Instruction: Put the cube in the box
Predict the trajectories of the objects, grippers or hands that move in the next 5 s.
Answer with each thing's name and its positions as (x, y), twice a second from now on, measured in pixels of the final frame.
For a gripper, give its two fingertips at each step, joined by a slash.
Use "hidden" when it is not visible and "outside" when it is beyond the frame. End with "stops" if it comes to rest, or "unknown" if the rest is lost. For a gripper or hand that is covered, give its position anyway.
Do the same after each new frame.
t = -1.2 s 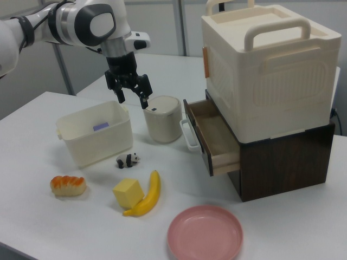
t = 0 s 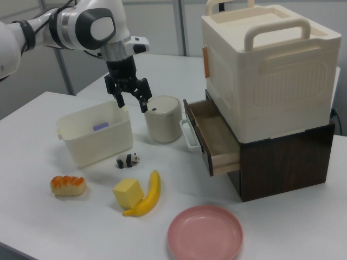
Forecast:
yellow cube: (128, 193) (128, 193) (128, 193) (128, 193) (130, 194) (133, 194) (130, 183) (113, 141) (99, 114) (94, 125) (89, 137)
gripper: (145, 112)/(123, 108) (145, 127)/(122, 123) (145, 150)/(120, 149) (138, 167)/(113, 169) (130, 183)/(106, 186) (145, 192)/(123, 197) (141, 192)/(127, 195) (130, 136)/(115, 137) (102, 112)/(87, 111) (92, 122)/(75, 119) (107, 111)/(88, 107)

